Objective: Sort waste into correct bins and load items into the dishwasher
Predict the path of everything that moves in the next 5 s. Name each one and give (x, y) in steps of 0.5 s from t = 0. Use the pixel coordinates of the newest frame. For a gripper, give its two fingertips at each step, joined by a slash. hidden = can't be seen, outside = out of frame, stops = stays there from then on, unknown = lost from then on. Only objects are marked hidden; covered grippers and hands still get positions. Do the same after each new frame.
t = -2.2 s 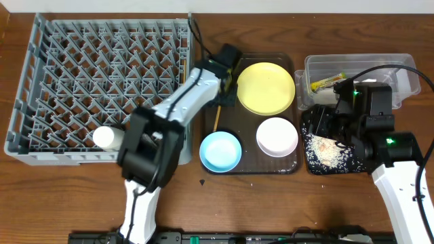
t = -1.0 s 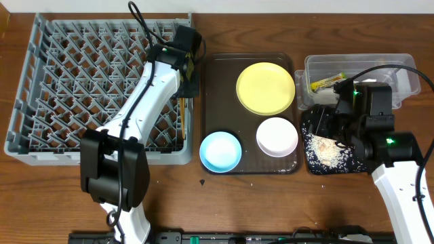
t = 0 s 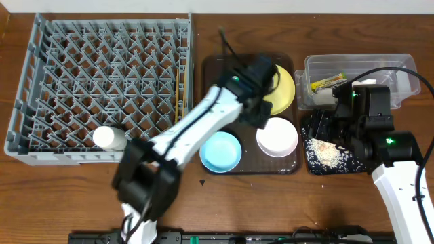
pinkish white bowl: (277, 137) (275, 138) (254, 110) (195, 88) (145, 84) (129, 81) (143, 85) (151, 94) (156, 93) stops
light blue bowl: (220, 152) (220, 152) (220, 152) (220, 152) (220, 152) (220, 152) (220, 152) (220, 152) (220, 152) (228, 151) (248, 148)
robot's left gripper: (249, 114)/(264, 119) (257, 136)/(259, 136) (236, 109)/(237, 109) (123, 71)/(124, 71) (109, 74)/(110, 74) (117, 76)/(118, 76) (131, 75)/(138, 79) (157, 86)/(168, 92) (211, 106)/(220, 107) (239, 150)/(241, 150) (262, 145)/(268, 146)

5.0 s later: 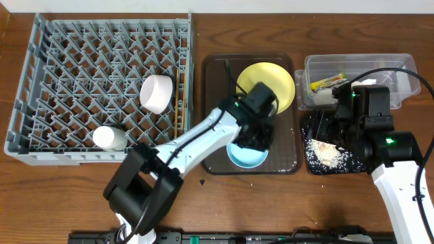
light blue bowl: (248, 148) (248, 148) (248, 148) (241, 141) (149, 106) (75, 80) (77, 84) (86, 83) (89, 84) (93, 84) (103, 84)
robot's left gripper: (262, 145)/(268, 146) (220, 141)/(230, 144) (229, 144)/(234, 145) (225, 141)/(226, 141) (126, 70)/(127, 70) (58, 77)/(59, 77) (64, 83)/(65, 83) (78, 83)/(79, 83) (76, 81)/(77, 81) (80, 79)/(86, 81) (86, 78)/(94, 81)

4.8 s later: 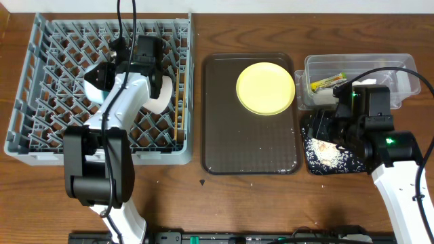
light blue bowl: (100, 83) (109, 87) (119, 89) stops
yellow plate: (266, 89) (266, 89) (266, 89) (266, 89) (265, 98) (268, 121) (267, 121) (267, 121) (276, 126) (270, 127) (264, 126)
robot's left gripper: (86, 78)/(92, 80) (115, 72)/(125, 77) (197, 66)/(225, 79) (232, 98)/(253, 99) (240, 111)/(247, 110) (239, 119)/(240, 119) (216, 72)/(232, 73) (229, 108)/(244, 110) (249, 122)/(251, 122) (241, 117)/(242, 117) (223, 109)/(227, 109)
robot's right gripper: (303, 119)/(323, 124) (303, 119)/(323, 124) (303, 121)/(323, 126) (303, 121)/(323, 126) (303, 121)/(323, 126) (303, 121)/(323, 126) (303, 121)/(323, 126) (303, 121)/(323, 126) (304, 121)/(323, 126) (304, 123)/(323, 127) (286, 134)/(299, 140)

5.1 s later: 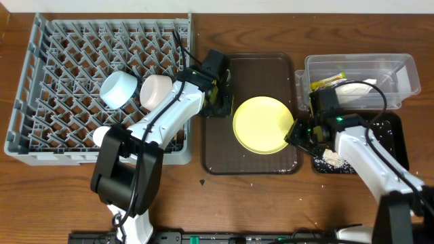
yellow plate: (263, 125) (263, 126) (261, 117) (264, 108) (257, 104) (207, 93) (128, 73) (87, 84) hidden hidden hidden
robot's left gripper: (221, 110)/(227, 110) (221, 110)/(230, 110) (222, 110)/(240, 111) (237, 106)/(238, 106) (235, 88)/(244, 90) (227, 89)/(230, 89) (96, 67)/(101, 67) (63, 72)/(67, 73) (65, 63)/(69, 64) (63, 70)/(67, 71) (70, 70)/(96, 79)
robot's right gripper: (286, 137)/(298, 145) (288, 141)/(288, 141) (289, 127)/(289, 127) (294, 122)/(294, 122) (276, 112)/(276, 112) (262, 113)/(276, 115) (270, 112)/(285, 113) (274, 113)/(291, 111) (276, 114)/(293, 113) stops

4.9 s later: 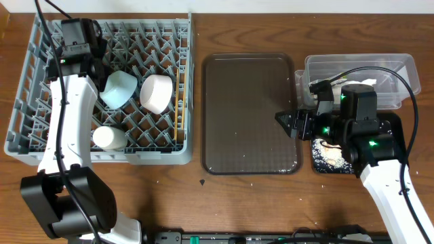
robot's left gripper: (73, 72)/(90, 78) (74, 64)/(111, 69) (82, 100)/(128, 100) (74, 116)/(123, 116) (74, 116)/(123, 116) (74, 116)/(123, 116) (74, 116)/(123, 116) (74, 116)/(123, 116) (74, 116)/(123, 116) (74, 117)/(123, 117) (74, 120)/(120, 116)
robot's right gripper: (277, 115)/(294, 114) (284, 105)/(303, 103) (309, 86)/(346, 79) (310, 99)/(350, 91) (313, 99)/(356, 82) (305, 136)/(345, 117) (298, 144)/(336, 128) (295, 148)/(331, 132) stops

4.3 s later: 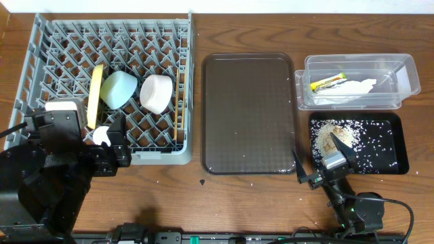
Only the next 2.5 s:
robot's left gripper: (74, 116)/(123, 116) (65, 115)/(115, 112) (88, 128)/(128, 122) (102, 136)/(138, 130) (114, 141)/(146, 137) (115, 142)/(147, 137)

